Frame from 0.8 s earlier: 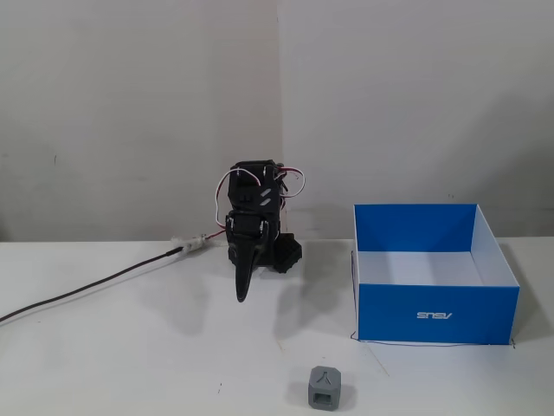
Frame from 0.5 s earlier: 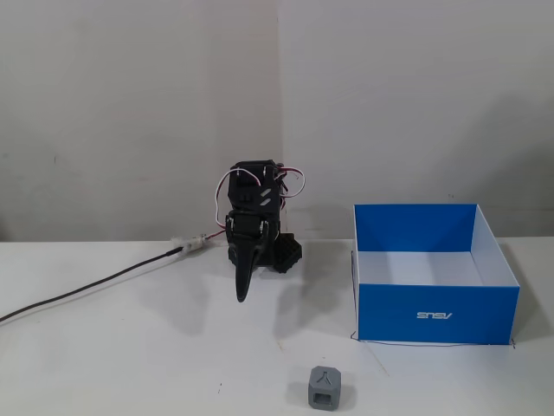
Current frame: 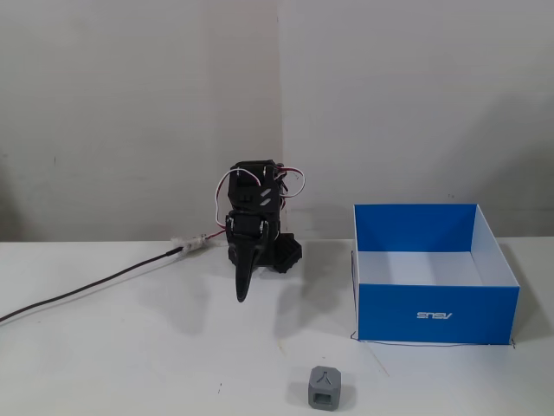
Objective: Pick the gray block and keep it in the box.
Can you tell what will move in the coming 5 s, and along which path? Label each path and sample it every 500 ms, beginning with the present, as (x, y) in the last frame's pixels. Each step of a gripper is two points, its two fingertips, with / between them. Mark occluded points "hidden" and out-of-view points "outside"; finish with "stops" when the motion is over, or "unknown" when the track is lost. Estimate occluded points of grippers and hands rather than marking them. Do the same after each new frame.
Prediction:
gray block: (325, 388) (325, 388) (325, 388) (325, 388) (325, 388) (325, 381) (345, 299) (376, 251) (405, 258) (424, 262) (424, 262)
gripper: (243, 302)/(243, 302) (244, 302)/(244, 302) (274, 269)/(274, 269) (302, 310)/(305, 311) (323, 360)/(324, 379) (328, 383)/(326, 396) (325, 323)/(324, 332) (407, 232)/(417, 229) (420, 217)/(443, 207) (391, 211)/(392, 211) (293, 222)/(293, 222)

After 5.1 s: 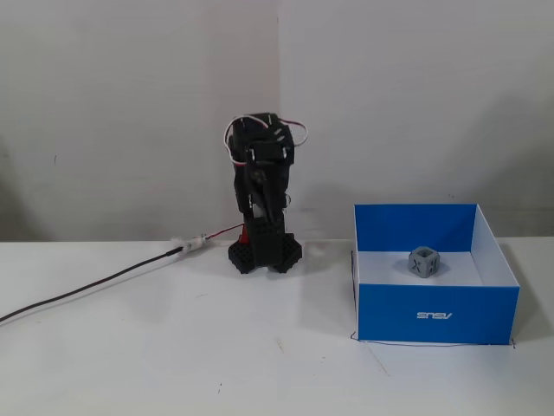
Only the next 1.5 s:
gripper: (280, 230)/(280, 230) (263, 284)/(263, 284) (246, 303)/(245, 298) unknown

